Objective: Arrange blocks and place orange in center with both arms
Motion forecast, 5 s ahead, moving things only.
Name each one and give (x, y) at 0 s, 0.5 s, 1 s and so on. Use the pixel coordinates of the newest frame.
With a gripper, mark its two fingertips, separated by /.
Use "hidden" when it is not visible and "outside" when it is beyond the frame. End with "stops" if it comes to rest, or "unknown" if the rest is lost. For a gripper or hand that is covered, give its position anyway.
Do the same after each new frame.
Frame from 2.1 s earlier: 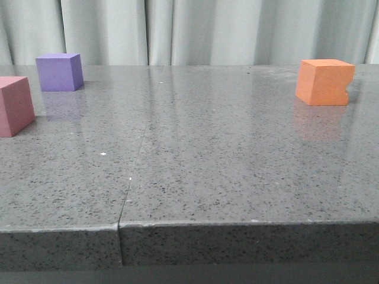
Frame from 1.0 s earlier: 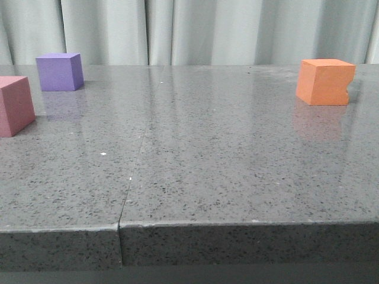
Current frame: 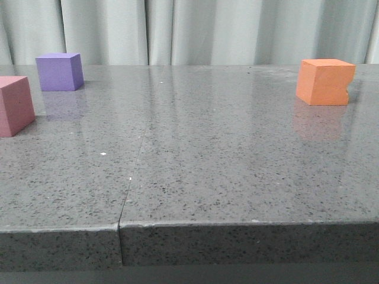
orange block: (325, 82) (325, 82) (325, 82) (325, 82) (325, 82) (325, 82) (324, 77) (299, 58) (238, 53) (191, 76) (178, 87)
right gripper: outside outside outside outside (308, 50)/(362, 53) (302, 83)/(355, 86) (305, 81)/(346, 81) (279, 60)/(320, 63) (216, 53)/(257, 60) (168, 76)/(210, 85) (152, 79)/(205, 93)

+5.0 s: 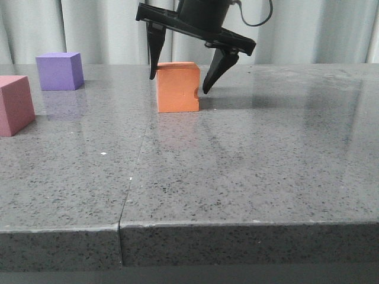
right gripper: (152, 79)/(205, 93) (150, 66)/(205, 82) (185, 49)/(219, 57) (219, 32)/(232, 33) (277, 12)/(283, 12) (351, 16)/(358, 17) outside outside outside outside outside

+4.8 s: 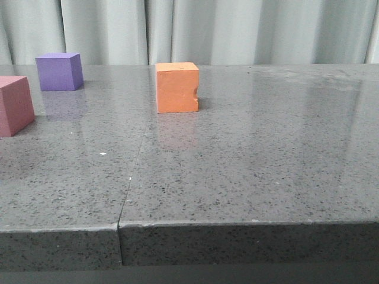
orange block: (178, 87) (178, 87) (178, 87) (178, 87) (178, 87) (178, 87) (178, 87) (177, 87) (178, 80) (129, 43) (75, 36)
left gripper: outside outside outside outside (178, 48)/(173, 41) (183, 69)/(176, 59) (188, 89)/(178, 76) (187, 87)/(176, 77) (188, 77)/(174, 70) (145, 40)/(121, 35) (94, 33)/(57, 26)

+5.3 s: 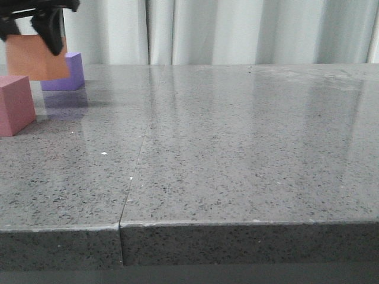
orange block: (37, 57) (32, 73) (34, 76) (35, 80) (37, 83) stops
left gripper: (57, 55)/(8, 44) (51, 69)/(7, 62) (52, 59)/(7, 55) (53, 49)/(7, 48) (54, 39)/(7, 41) (19, 12)/(1, 14) outside outside outside outside outside

